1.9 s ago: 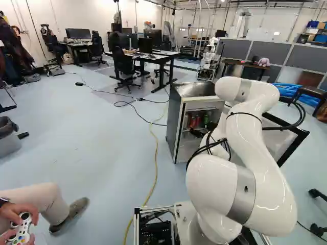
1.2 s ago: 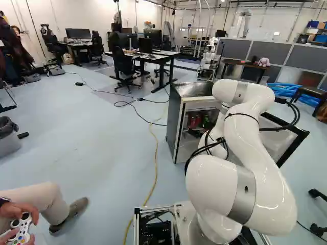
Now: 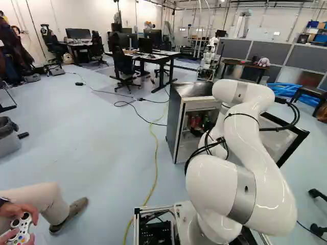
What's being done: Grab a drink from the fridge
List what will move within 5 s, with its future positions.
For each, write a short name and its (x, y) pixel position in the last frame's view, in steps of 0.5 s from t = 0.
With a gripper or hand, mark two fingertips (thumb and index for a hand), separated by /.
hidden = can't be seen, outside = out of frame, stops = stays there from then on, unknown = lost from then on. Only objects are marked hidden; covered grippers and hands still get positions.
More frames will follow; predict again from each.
human hand on the left: (17, 230)/(33, 234) (16, 232)/(33, 234) (16, 232)/(33, 234) (16, 232)/(33, 234) (16, 232)/(33, 234) (16, 232)/(33, 234) (16, 237)/(33, 234) (16, 240)/(33, 234) (17, 238)/(33, 234) (18, 236)/(33, 234) (18, 235)/(33, 234)
human hand on the right: (21, 217)/(36, 224) (21, 221)/(35, 224) (21, 222)/(35, 224) (22, 222)/(35, 224) (22, 222)/(35, 224) (22, 222)/(35, 224) (21, 221)/(35, 224) (20, 221)/(35, 224) (18, 222)/(35, 224) (17, 223)/(35, 225) (16, 224)/(35, 225)
robot's right gripper: (191, 126)/(200, 127) (190, 127)/(200, 127) (189, 127)/(199, 127) (189, 126)/(198, 126) (189, 124)/(198, 124) (189, 122)/(198, 121) (189, 121)/(198, 120) (188, 121)/(197, 120) (190, 120)/(194, 119) stops

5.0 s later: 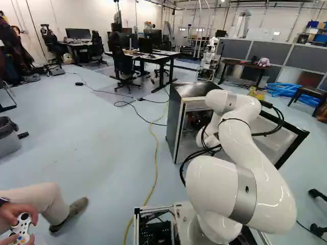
red soda can: (194, 121) (196, 123) (197, 125) (199, 127) (201, 128) (201, 125) (202, 121) (204, 119) (207, 115) (208, 112) (209, 109)
robot's right gripper: (191, 119)/(195, 119) (192, 122)/(197, 122) (194, 125)/(199, 125) (196, 125)/(202, 125) (198, 124)/(203, 125) (199, 121)/(204, 121) (200, 118)/(206, 118) (202, 115)/(207, 115) (203, 112)/(209, 112) (204, 108)/(211, 108) (205, 104)/(212, 104)

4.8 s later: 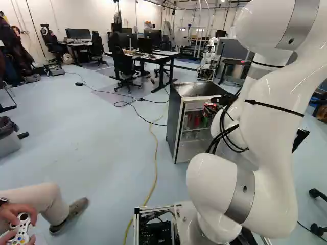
red soda can: (209, 110) (209, 107) (209, 104) (208, 100) (208, 97) (207, 94) (208, 92) (209, 91) hidden hidden hidden
robot's right gripper: (205, 105)/(211, 105) (205, 102)/(211, 102) (205, 99)/(211, 99) (204, 96)/(211, 95) (204, 93)/(211, 92) (204, 90)/(210, 89) (204, 88)/(210, 87) (206, 87)/(212, 86) (208, 85)/(214, 85) (207, 84)/(213, 85) (202, 84)/(208, 84)

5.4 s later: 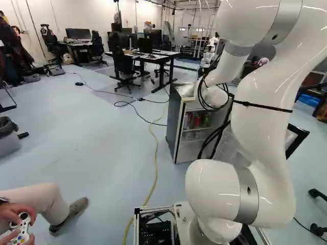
human hand on the left: (19, 231)/(32, 234) (19, 235)/(32, 234) (19, 238)/(33, 234) (18, 242)/(33, 234) (18, 242)/(33, 234) (16, 237)/(33, 235) (14, 233)/(33, 236) (13, 232)/(33, 236) stops
human hand on the right: (21, 223)/(32, 224) (20, 223)/(33, 224) (19, 223)/(33, 224) (17, 223)/(34, 224) (16, 224)/(34, 224) (14, 226)/(34, 224) (12, 227)/(33, 224) (13, 228)/(34, 224) (13, 228)/(34, 224) (15, 227)/(34, 224) (15, 226)/(34, 224)
robot's right gripper: (200, 83)/(207, 83) (200, 82)/(206, 82) (199, 82)/(205, 82) (199, 85)/(205, 85) (195, 85)/(208, 86) (193, 87)/(212, 87) (196, 89)/(215, 90) (205, 96)/(225, 99) (211, 103)/(232, 107) (216, 108)/(238, 113) (221, 112)/(244, 117)

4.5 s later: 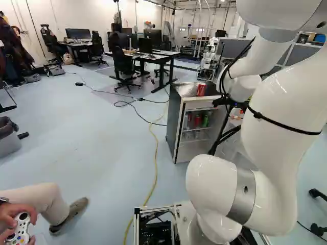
robot's right gripper: (216, 108)/(238, 113) (221, 112)/(244, 117) (227, 115)/(252, 120) (232, 115)/(258, 119) (239, 114)/(264, 118) (246, 113)/(271, 118) (252, 112)/(277, 118) (253, 110)/(279, 115) (255, 106)/(282, 111) (257, 105)/(283, 110) (260, 104)/(286, 110)

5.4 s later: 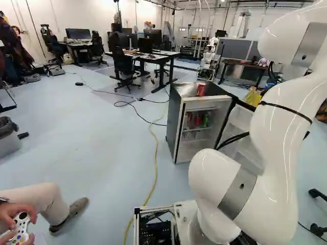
robot's right gripper: (263, 103)/(289, 110) (266, 103)/(291, 111) (269, 104)/(294, 113) (271, 105)/(295, 115) (270, 105)/(295, 115) (268, 110)/(292, 120) (266, 114)/(288, 125) (265, 114)/(288, 125) (266, 115)/(289, 126) (267, 117)/(290, 128) (267, 118)/(291, 130)

